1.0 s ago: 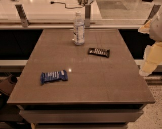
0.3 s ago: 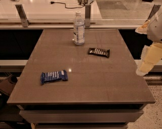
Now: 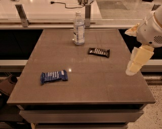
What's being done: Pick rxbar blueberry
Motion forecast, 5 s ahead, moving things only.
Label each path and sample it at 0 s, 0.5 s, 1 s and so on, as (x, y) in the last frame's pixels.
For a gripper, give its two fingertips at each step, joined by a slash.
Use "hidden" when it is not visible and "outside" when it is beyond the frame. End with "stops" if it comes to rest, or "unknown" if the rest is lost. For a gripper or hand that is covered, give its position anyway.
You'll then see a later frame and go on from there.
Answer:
robot gripper: (129, 73)/(126, 33) (112, 75)/(109, 37) (95, 79)/(93, 43) (85, 81)/(84, 46) (77, 83)/(77, 48) (71, 83)/(72, 50) (69, 83)/(70, 50) (65, 84)/(67, 52) (60, 84)/(64, 54) (58, 87)/(62, 57) (56, 89)/(59, 61)

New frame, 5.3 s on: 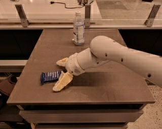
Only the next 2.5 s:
blue snack bar: (54, 77) (54, 77) (53, 78) (54, 75) (55, 71) (55, 69)
robot gripper: (55, 90)/(57, 63) (54, 85)/(55, 67) (52, 82)/(54, 72) (54, 78)/(54, 68) (55, 75)/(55, 65) (56, 73)/(55, 62)

